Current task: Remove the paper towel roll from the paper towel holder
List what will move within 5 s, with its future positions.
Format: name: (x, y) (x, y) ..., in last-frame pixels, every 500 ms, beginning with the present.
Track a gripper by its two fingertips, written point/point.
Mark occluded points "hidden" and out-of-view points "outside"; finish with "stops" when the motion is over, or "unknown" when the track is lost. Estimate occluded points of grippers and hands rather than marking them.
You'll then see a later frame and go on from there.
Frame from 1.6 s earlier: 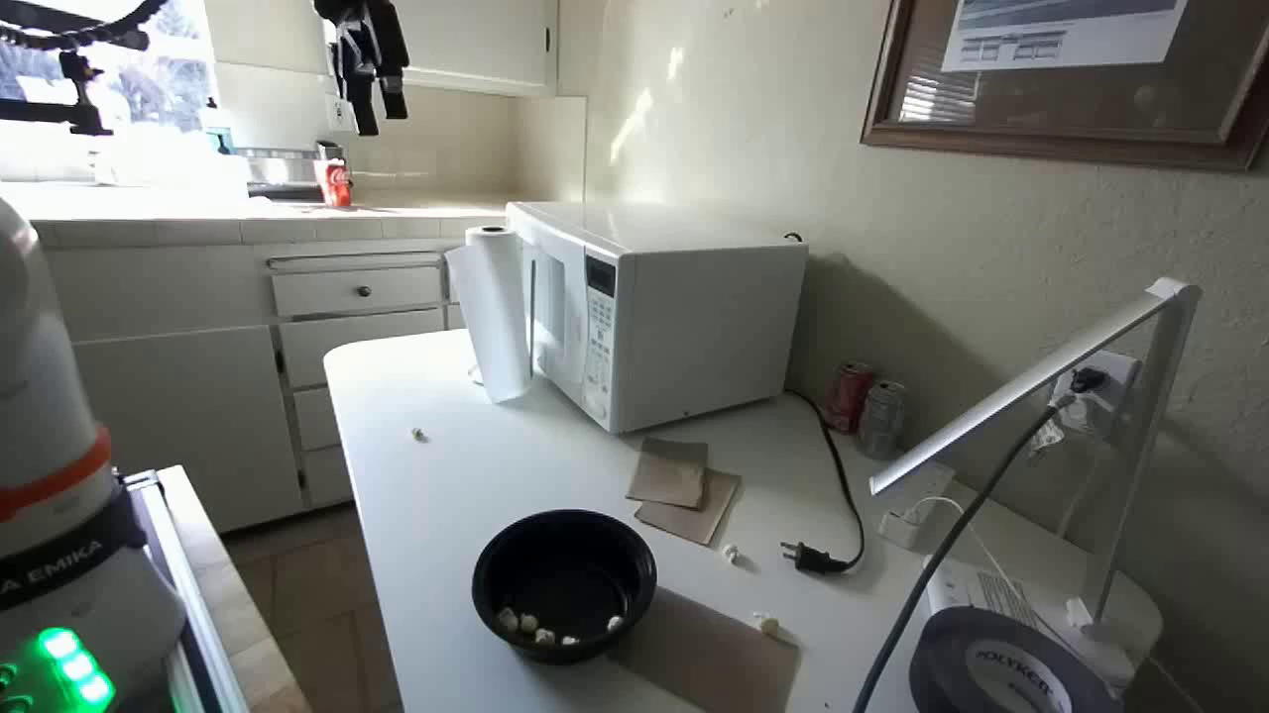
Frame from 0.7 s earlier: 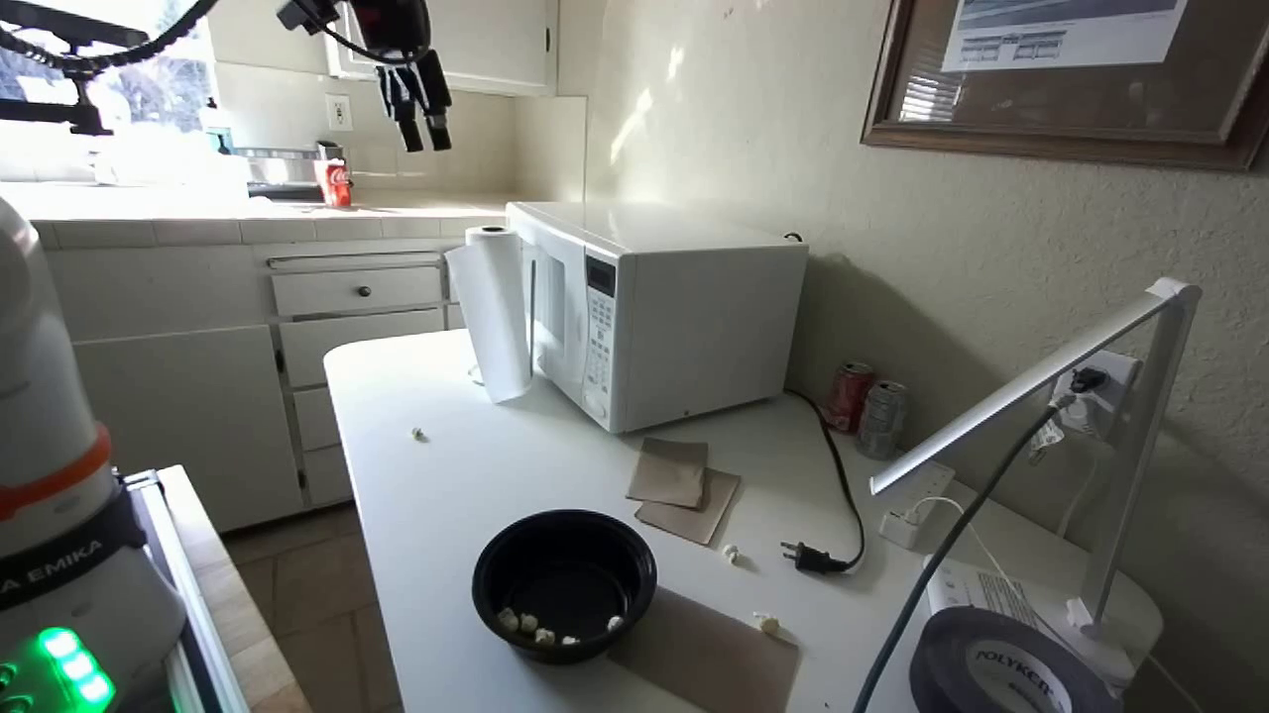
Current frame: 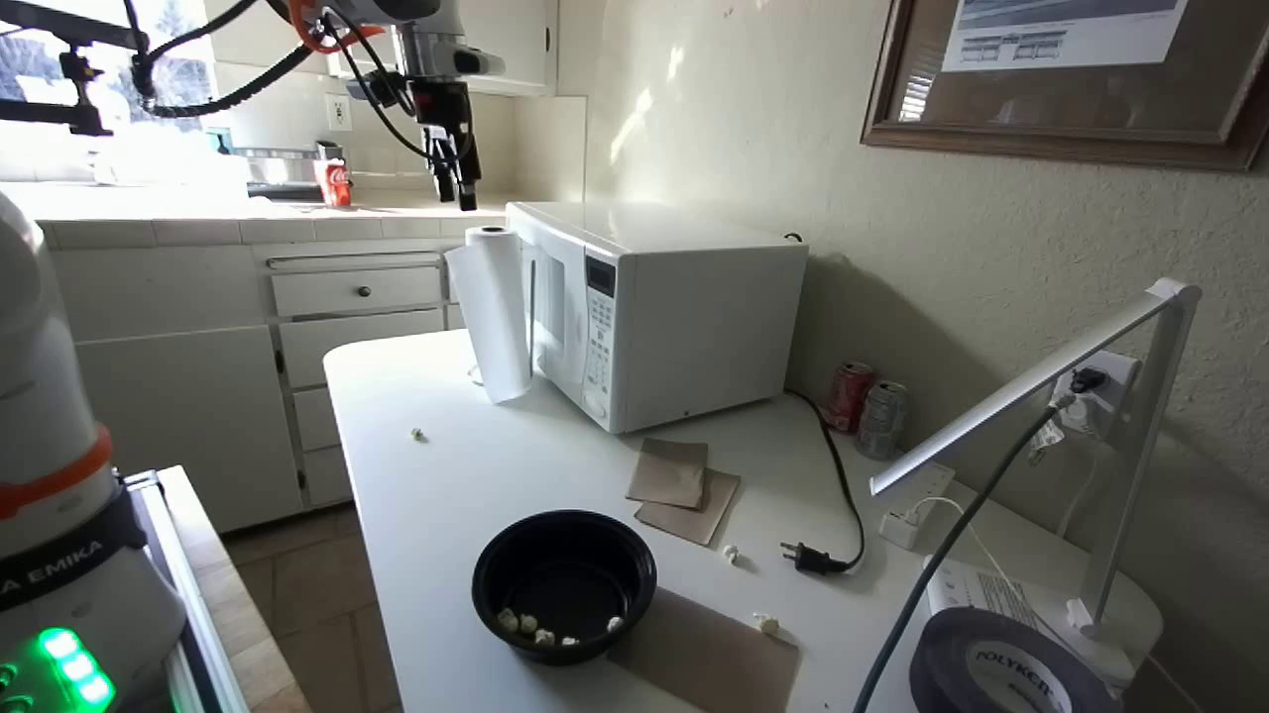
gripper: (471, 211)/(450, 202) (474, 207)/(452, 196) (479, 221)/(460, 204) (488, 232)/(471, 213) (500, 237)/(483, 218) (503, 243)/(486, 223) (504, 248)/(488, 228) (504, 249)/(489, 230) stops

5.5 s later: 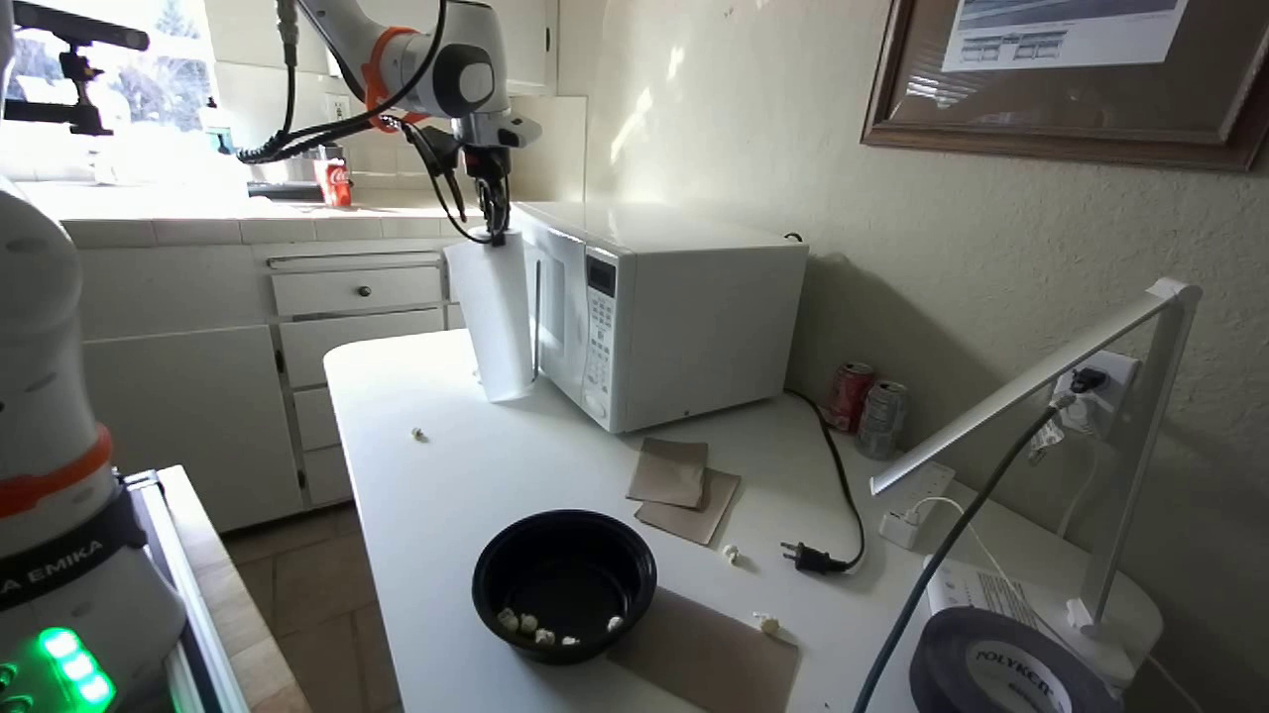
white paper towel roll: (498, 315) (496, 311) (491, 301) (485, 294) (483, 280) (480, 239) (475, 197) (476, 159) (480, 135) (484, 122) (455, 161)
gripper: (500, 244)/(496, 240) (498, 242)/(495, 238) (495, 232)/(492, 228) (491, 226)/(489, 223) (490, 217)/(488, 214) (486, 172)/(483, 169) (480, 125)/(477, 123) (480, 82)/(476, 80) (484, 36)/(480, 35) (483, 29)/(479, 28) (461, 68)/(459, 67)

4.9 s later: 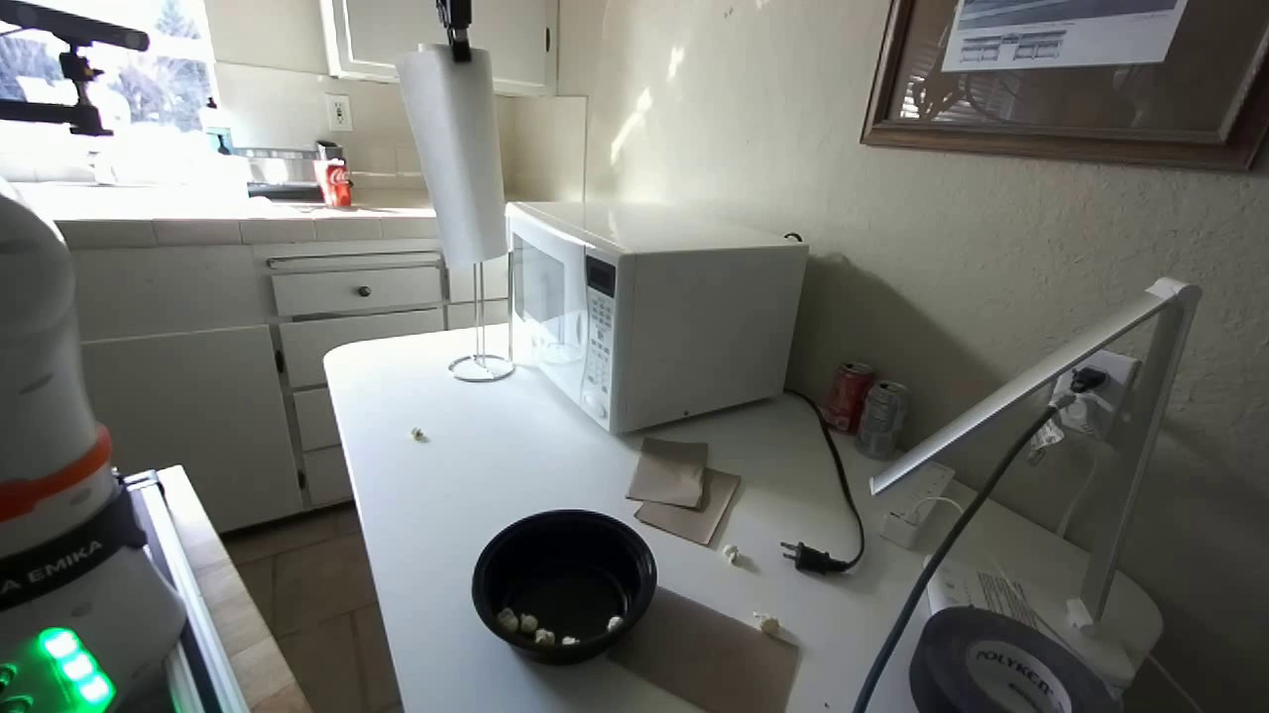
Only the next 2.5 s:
white paper towel roll: (458, 153) (433, 215) (452, 272) (467, 313) (467, 338) (473, 347)
gripper: (466, 61)/(463, 61) (444, 121)/(442, 121) (463, 186)/(460, 184) (477, 235)/(474, 232) (474, 258)/(469, 254) (480, 237)/(462, 224)

